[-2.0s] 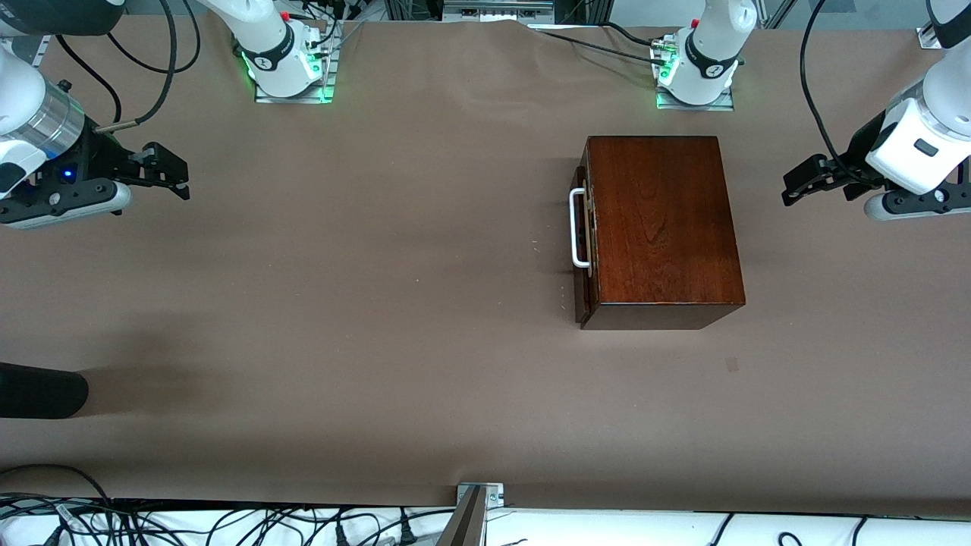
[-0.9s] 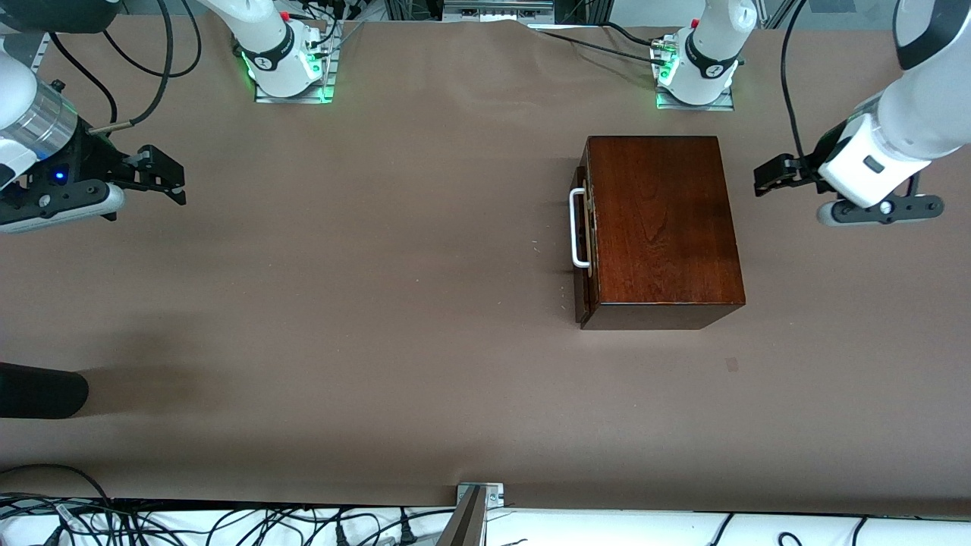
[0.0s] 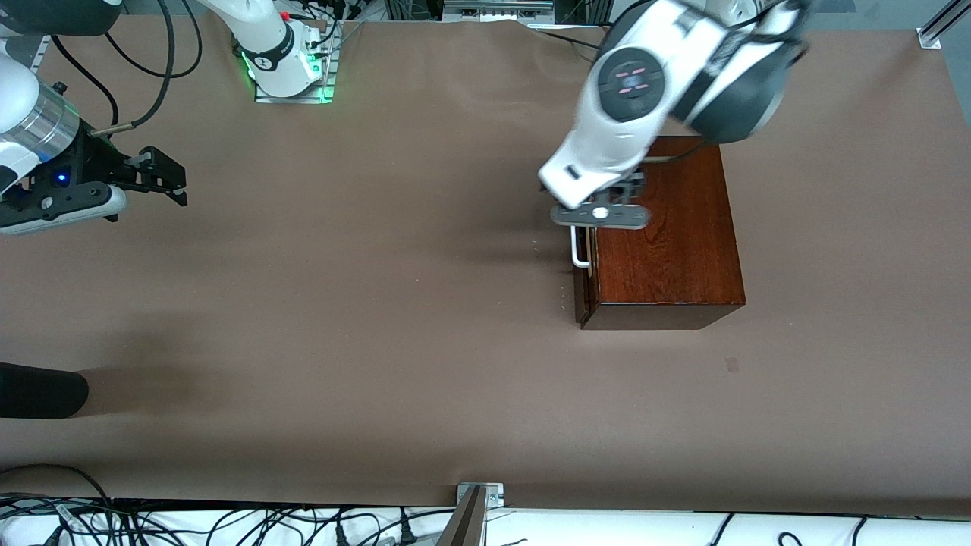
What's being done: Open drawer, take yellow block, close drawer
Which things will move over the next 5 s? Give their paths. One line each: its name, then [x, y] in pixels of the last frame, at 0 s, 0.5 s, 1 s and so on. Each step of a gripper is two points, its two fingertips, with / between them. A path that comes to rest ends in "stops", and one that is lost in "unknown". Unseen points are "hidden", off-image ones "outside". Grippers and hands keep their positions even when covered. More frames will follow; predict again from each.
wooden drawer with white handle: [646, 229] [646, 229] [646, 229] [642, 229] [623, 229] [612, 229] [604, 229] [593, 229] stops
yellow block: hidden hidden hidden hidden [581, 214] [575, 214] [568, 214] [557, 215] stops
robot's left gripper: [560, 190]/[611, 193] [532, 209]/[578, 213] [538, 218]/[581, 220] [529, 228]/[570, 226] [508, 231]/[549, 228] [492, 232]/[533, 228] [491, 231]/[532, 227] [496, 188]/[542, 189] [633, 215]/[693, 218] [764, 223]/[826, 228] [787, 198]/[850, 204]
robot's right gripper: [117, 213]/[181, 199] [117, 213]/[181, 199] [117, 213]/[181, 199] [117, 213]/[181, 199] [117, 213]/[181, 199] [117, 213]/[181, 199] [118, 213]/[182, 199] [119, 213]/[182, 199] [119, 213]/[183, 199] [120, 213]/[183, 199] [157, 211]/[218, 192]

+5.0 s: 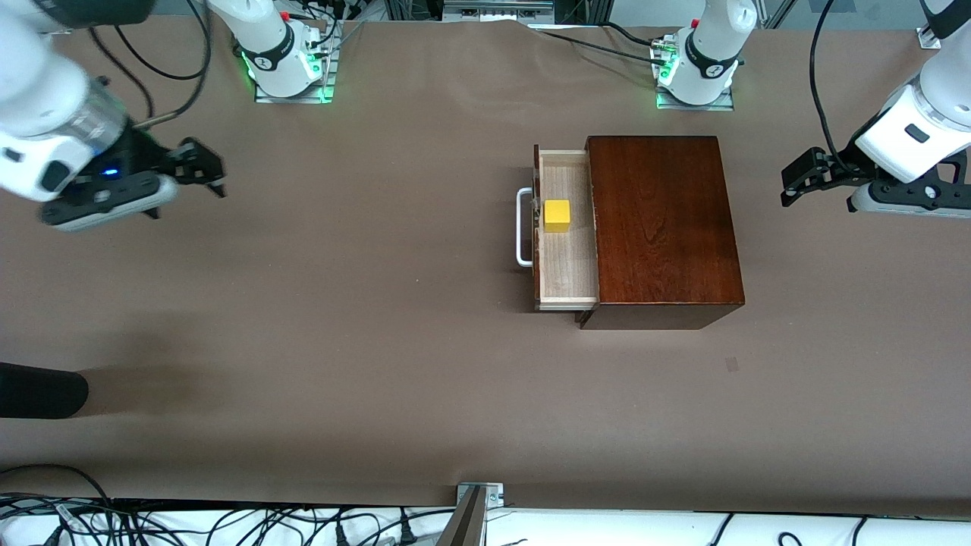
yellow block: [557, 215] [557, 215] [557, 215] [557, 215] [557, 215] [557, 215] [557, 215] [557, 215] [557, 215] [557, 215] [541, 183]
robot's right gripper: [155, 211]/[216, 192] [298, 187]/[348, 154] [428, 171]/[461, 132] [530, 171]/[544, 132] [560, 185]/[564, 146] [557, 198]/[557, 160] [561, 215]/[562, 178] [559, 224]/[560, 187] [556, 230]/[558, 194] [558, 227]/[558, 206] [550, 196]/[553, 171]

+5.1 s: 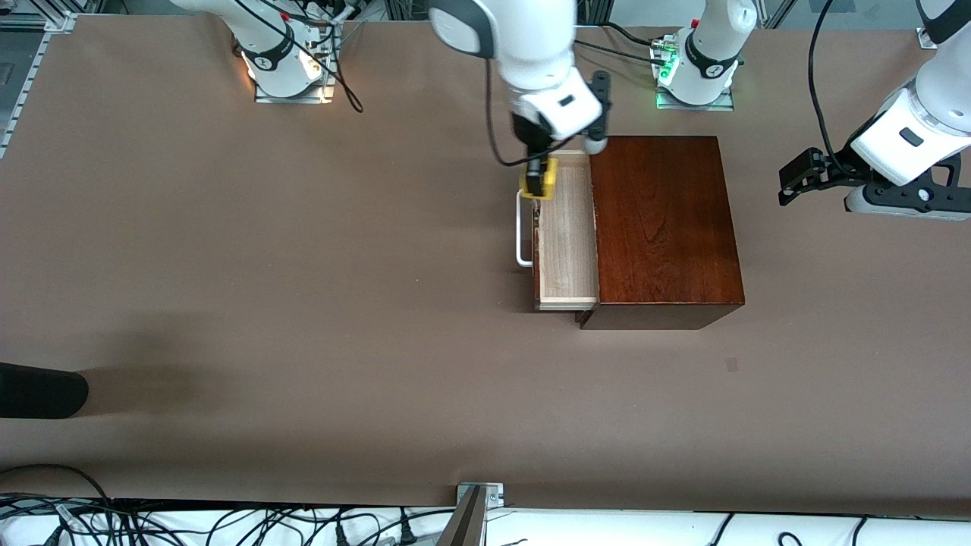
wooden drawer with white handle: [593, 229] [593, 229] [593, 229] [593, 229] [593, 229] [593, 229] [605, 229] [622, 229] [634, 229] [644, 229] [646, 229]
yellow block: [539, 179] [387, 260] [305, 265] [270, 266] [274, 263] stops
robot's left gripper: [785, 197]/[847, 203] [748, 180]/[807, 190] [599, 118]/[646, 147] [506, 128]/[540, 166] [492, 164]/[501, 208] [504, 202]/[497, 241] [520, 204]/[515, 244] [550, 198]/[547, 240] [556, 197]/[554, 240] [571, 196]/[570, 239] [572, 194]/[574, 240]
robot's right gripper: [540, 195]/[544, 170] [374, 266]/[394, 240] [251, 284]/[276, 269] [256, 266]/[280, 261] [265, 264]/[287, 263] [256, 267]/[292, 265] [199, 278]/[246, 274] [162, 233]/[216, 228] [153, 202]/[208, 195] [123, 200]/[183, 194] [114, 197]/[175, 192]

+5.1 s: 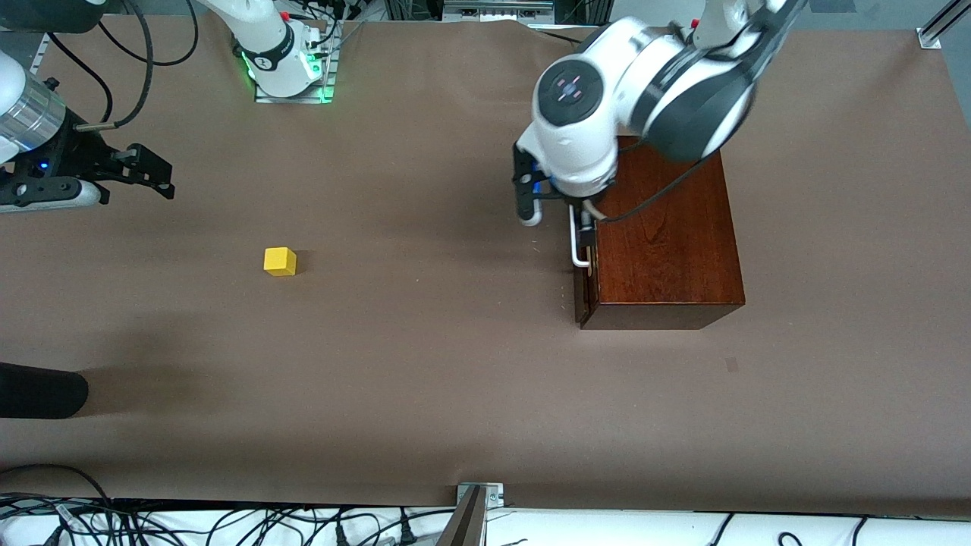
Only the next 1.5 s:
robot's left gripper: [586, 189]/[591, 236] [701, 194]/[740, 240] [783, 209]/[842, 218] [837, 200]/[896, 196]

